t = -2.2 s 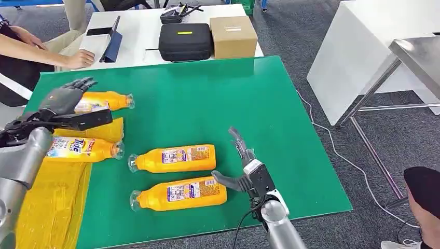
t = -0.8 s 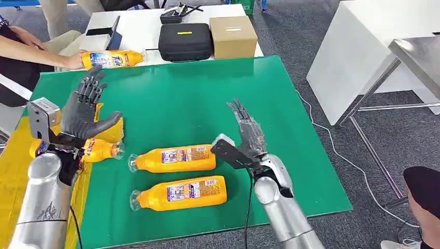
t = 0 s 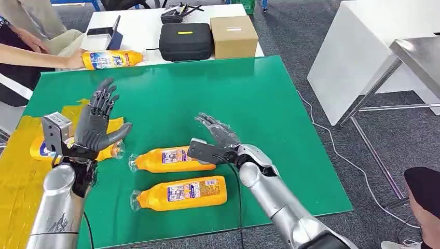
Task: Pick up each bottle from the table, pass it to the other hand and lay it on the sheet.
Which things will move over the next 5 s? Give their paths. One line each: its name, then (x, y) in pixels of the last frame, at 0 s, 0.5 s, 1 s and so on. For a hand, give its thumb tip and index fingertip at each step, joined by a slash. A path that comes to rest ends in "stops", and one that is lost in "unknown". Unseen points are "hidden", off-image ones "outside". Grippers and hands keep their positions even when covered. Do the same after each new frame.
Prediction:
orange detergent bottle: (76, 149) (76, 149) (77, 137) (79, 126) (81, 112) (87, 88) (91, 68) (95, 53) (85, 51) stops
orange detergent bottle: (174, 159) (174, 159) (174, 159) (174, 159) (174, 159) (175, 158) (176, 147) (179, 123) (188, 110) (180, 106) (167, 112)
left robot hand: (131, 125)/(118, 96) (127, 126)/(115, 100) (129, 127)/(117, 101) (132, 127)/(119, 102) (134, 128)/(121, 103) (135, 128)/(122, 104) (134, 128)/(122, 104) (129, 126)/(120, 103) (115, 111)/(114, 98) (128, 110)/(128, 99) (148, 118)/(146, 103)
right robot hand: (199, 158)/(195, 118) (187, 169)/(181, 133) (190, 170)/(186, 135) (192, 172)/(191, 137) (195, 173)/(195, 139) (195, 172)/(196, 141) (197, 165)/(199, 136) (199, 148)/(206, 119) (207, 139)/(214, 111) (198, 139)/(209, 109) (183, 148)/(195, 117)
human hand on the left: (85, 50)/(86, 63) (55, 56)/(61, 63) (55, 70)/(57, 83) (56, 85)/(53, 104) (57, 92)/(53, 116) (65, 73)/(70, 96) (71, 63)/(83, 83) (75, 67)/(91, 80) (74, 64)/(93, 77) (78, 65)/(96, 77) (77, 57)/(91, 67)

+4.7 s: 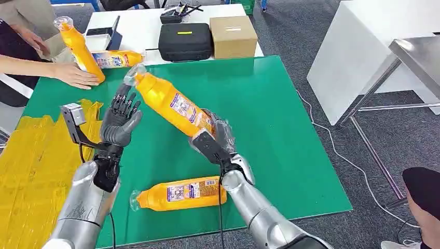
orange detergent bottle: (173, 106) (163, 117) (154, 125) (153, 126) (152, 128) (129, 119) (98, 114) (85, 127) (65, 130) (52, 133) (58, 138)
left robot hand: (140, 112)/(139, 101) (153, 121)/(150, 105) (164, 129)/(159, 108) (164, 130)/(159, 110) (164, 130)/(159, 111) (147, 123)/(140, 102) (119, 128)/(120, 92) (106, 142)/(116, 111) (88, 143)/(95, 114) (76, 144)/(82, 116) (78, 152)/(85, 122)
right robot hand: (190, 141)/(203, 109) (179, 152)/(191, 122) (169, 162)/(180, 132) (168, 165)/(179, 134) (167, 168)/(177, 135) (173, 170)/(180, 128) (181, 166)/(189, 124) (183, 166)/(189, 123) (181, 161)/(187, 116) (179, 157)/(186, 110) (179, 151)/(189, 101)
human hand on the left: (80, 66)/(98, 77) (75, 52)/(87, 60) (72, 40)/(79, 47) (79, 43)/(86, 48) (85, 46)/(93, 49) (88, 47)/(97, 49) stops
human hand on the right: (42, 41)/(49, 53) (41, 40)/(48, 51) (40, 40)/(46, 49) (38, 39)/(45, 48) (37, 38)/(44, 47) stops

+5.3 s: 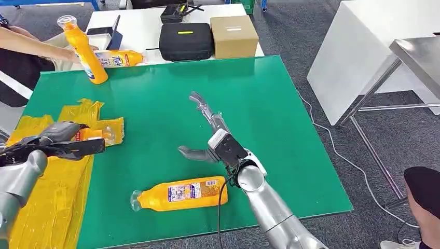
orange detergent bottle: (62, 141) (72, 150) (82, 158) (83, 159) (83, 160) (84, 160) (85, 159) (83, 152) (54, 105) (39, 63) (61, 58)
left robot hand: (80, 157)/(87, 126) (88, 165)/(96, 133) (96, 173)/(106, 140) (105, 156)/(106, 120) (116, 135)/(105, 96) (118, 134)/(106, 93) (121, 130)/(101, 90) (121, 127)/(94, 91) (116, 126)/(89, 104) (120, 127)/(94, 107) (122, 127)/(96, 108)
right robot hand: (179, 148)/(190, 96) (179, 148)/(191, 96) (179, 147)/(191, 96) (182, 150)/(193, 101) (185, 154)/(195, 106) (181, 165)/(187, 119) (173, 187)/(168, 143) (170, 206)/(158, 162) (182, 209)/(178, 164) (190, 209)/(188, 166) (195, 205)/(195, 167)
human hand on the left: (88, 47)/(98, 49) (88, 47)/(98, 49) (88, 47)/(98, 49) (62, 75)/(66, 81) (30, 110)/(29, 122) (48, 131)/(33, 146) (55, 138)/(39, 159) (60, 138)/(44, 164) (51, 99)/(50, 119) (51, 72)/(66, 80) (56, 64)/(69, 75)
human hand on the right: (34, 37)/(41, 45) (35, 37)/(42, 45) (36, 37)/(43, 45) (40, 43)/(46, 52) (43, 47)/(49, 57) (45, 47)/(52, 57) (48, 46)/(55, 56) (50, 45)/(56, 54) (47, 41)/(53, 51) (43, 41)/(50, 51) (40, 40)/(46, 50)

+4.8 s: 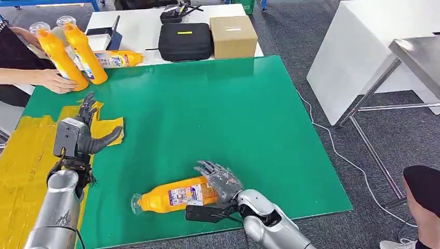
orange detergent bottle: (181, 195) (178, 191) (175, 187) (177, 181) (188, 164) (198, 136) (192, 124) (178, 121) (166, 122) (164, 128) (161, 133)
left robot hand: (122, 127)/(96, 108) (122, 126)/(96, 107) (125, 125)/(101, 107) (126, 124)/(103, 107) (124, 123)/(104, 106) (120, 118)/(109, 104) (134, 120)/(126, 104) (153, 127)/(141, 102) (167, 135)/(154, 102) (170, 137)/(162, 100) (171, 138)/(165, 106)
right robot hand: (195, 207)/(194, 168) (195, 203)/(197, 166) (193, 198)/(194, 167) (193, 195)/(197, 165) (204, 183)/(211, 155) (214, 163)/(225, 135) (209, 154)/(221, 124) (195, 153)/(207, 121) (181, 158)/(193, 125) (176, 166)/(190, 132) (172, 172)/(186, 137)
human hand on the left: (60, 72)/(76, 84) (49, 52)/(58, 61) (54, 35)/(62, 39) (55, 26)/(64, 28) (58, 9)/(68, 10) (58, 8)/(70, 13) (60, 10)/(72, 15) (64, 14)/(77, 20) (67, 17)/(81, 23) stops
human hand on the right: (40, 41)/(47, 50) (39, 39)/(45, 50) outside outside (31, 35)/(36, 42) (28, 34)/(33, 42) (27, 32)/(33, 40) (29, 32)/(35, 40) (32, 32)/(37, 41) (33, 35)/(38, 44) (33, 36)/(38, 45)

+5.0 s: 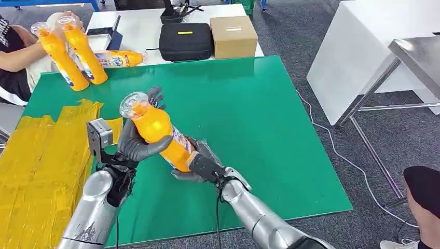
orange detergent bottle: (161, 133) (164, 130) (164, 129) (147, 127) (114, 122) (105, 118) (104, 131) (85, 139) (76, 144) (82, 147) (86, 147)
left robot hand: (171, 138)/(165, 106) (179, 143)/(174, 109) (181, 144)/(181, 114) (167, 139)/(160, 114) (136, 128)/(118, 108) (123, 131)/(116, 98) (118, 145)/(125, 114) (100, 152)/(109, 123) (92, 158)/(99, 128) (93, 165)/(100, 130) (94, 165)/(100, 132)
right robot hand: (172, 172)/(186, 137) (173, 168)/(190, 133) (174, 166)/(191, 131) (176, 165)/(192, 125) (182, 160)/(198, 110) (186, 162)/(203, 108) (187, 166)/(203, 111) stops

